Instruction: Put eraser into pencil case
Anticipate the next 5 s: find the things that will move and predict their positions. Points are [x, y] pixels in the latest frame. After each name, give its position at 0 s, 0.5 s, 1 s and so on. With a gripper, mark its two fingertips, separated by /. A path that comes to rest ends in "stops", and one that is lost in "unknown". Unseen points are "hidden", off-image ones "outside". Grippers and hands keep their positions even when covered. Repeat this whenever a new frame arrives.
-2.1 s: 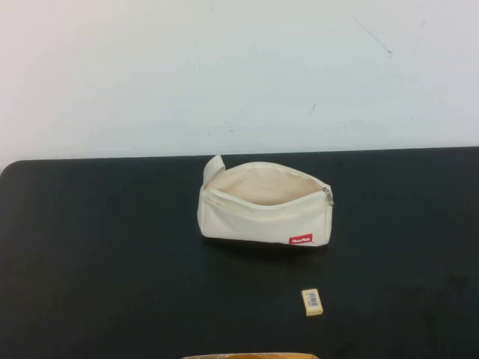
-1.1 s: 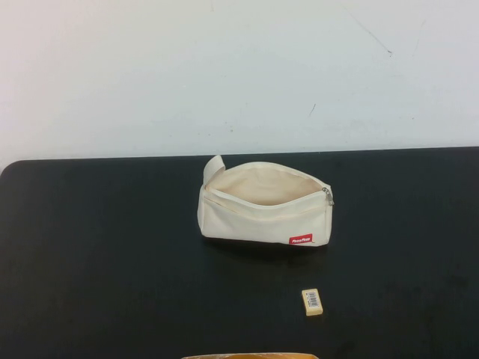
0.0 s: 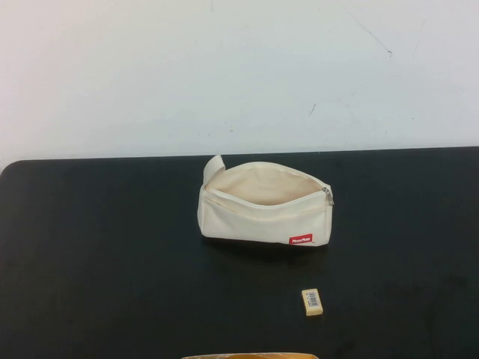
small yellow eraser: [312, 302] [312, 302] [312, 302] [312, 302] hidden hidden hidden hidden hidden [324, 309] hidden
robot's right gripper: outside outside outside [310, 308]/[336, 287] [304, 297]/[333, 281] [298, 328]/[322, 312] [301, 330]/[323, 317] [290, 319]/[320, 293] [294, 310]/[311, 293] [310, 316]/[326, 299] [255, 201]/[272, 185]

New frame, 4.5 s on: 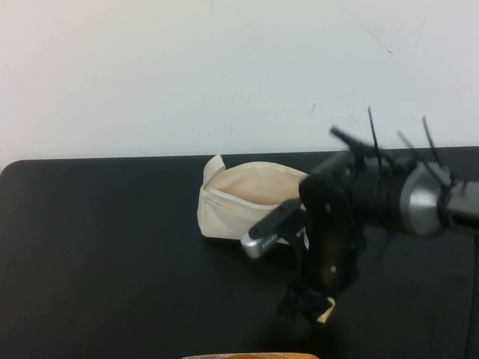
robot's right gripper: [310, 316]/[326, 299] [255, 201]/[272, 185] [265, 183]/[289, 163] [288, 108]/[300, 97] outside outside outside outside outside outside outside

